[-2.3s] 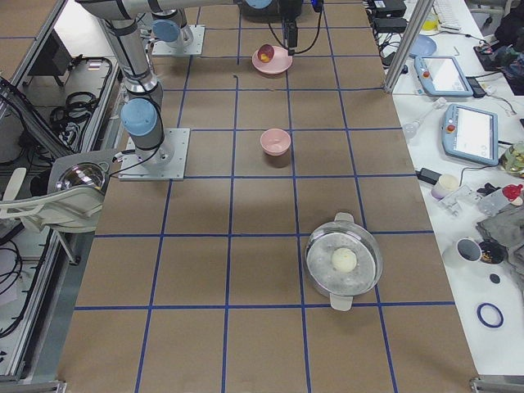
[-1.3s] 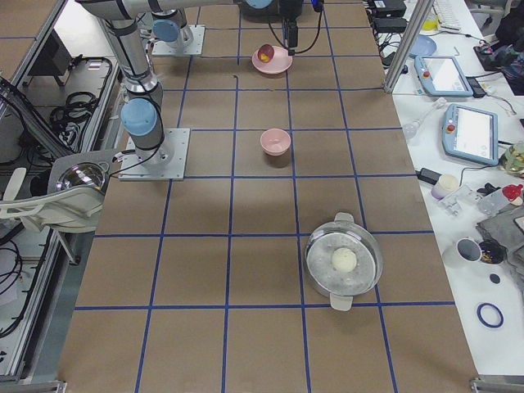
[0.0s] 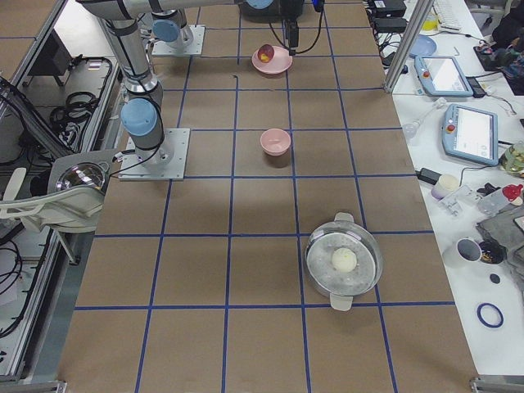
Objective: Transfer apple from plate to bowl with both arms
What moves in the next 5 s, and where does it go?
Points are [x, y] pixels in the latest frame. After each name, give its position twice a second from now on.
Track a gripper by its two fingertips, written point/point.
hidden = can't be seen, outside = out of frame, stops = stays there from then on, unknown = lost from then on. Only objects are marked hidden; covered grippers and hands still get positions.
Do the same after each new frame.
small pink bowl: [275, 142] [275, 142] [275, 142] [275, 142] [275, 142] [275, 142] [275, 139] [277, 126] [278, 112] [275, 104] [271, 102]
left gripper: outside outside outside outside [270, 39]/[270, 32] [268, 50]/[268, 42] [267, 58]/[267, 50] [267, 57]/[267, 50] [267, 57]/[267, 49] [270, 54]/[270, 47] [274, 50]/[274, 42]
right gripper: [292, 56]/[292, 51] [292, 57]/[291, 52] [289, 74]/[289, 69] [286, 104]/[286, 99] [282, 134]/[283, 129] [278, 148]/[279, 141] [275, 154]/[276, 148] [277, 140]/[277, 135] [279, 126]/[279, 122] [275, 117]/[275, 113] [273, 114]/[274, 108]

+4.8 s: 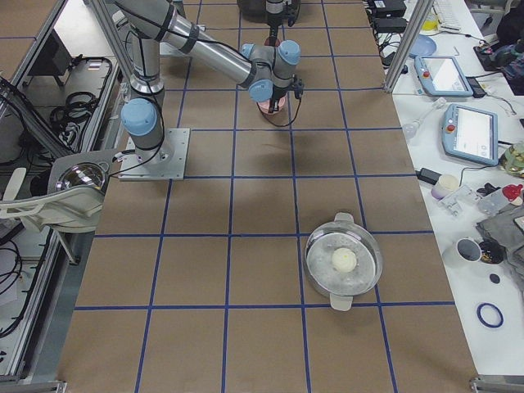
red-yellow apple: hidden hidden hidden [282, 65] [279, 80] [276, 89] [273, 98] stops
left gripper: [272, 52]/[272, 45] [277, 52]/[276, 45] [280, 59]/[280, 52] [284, 67]/[283, 59] [281, 83]/[279, 76] [280, 90]/[278, 82] [279, 95]/[277, 87] [280, 82]/[278, 73] [282, 58]/[281, 50] [283, 41]/[282, 34] outside
right gripper: [271, 114]/[272, 110] [276, 105]/[277, 99] [283, 84]/[283, 79] [289, 64]/[290, 59] stops

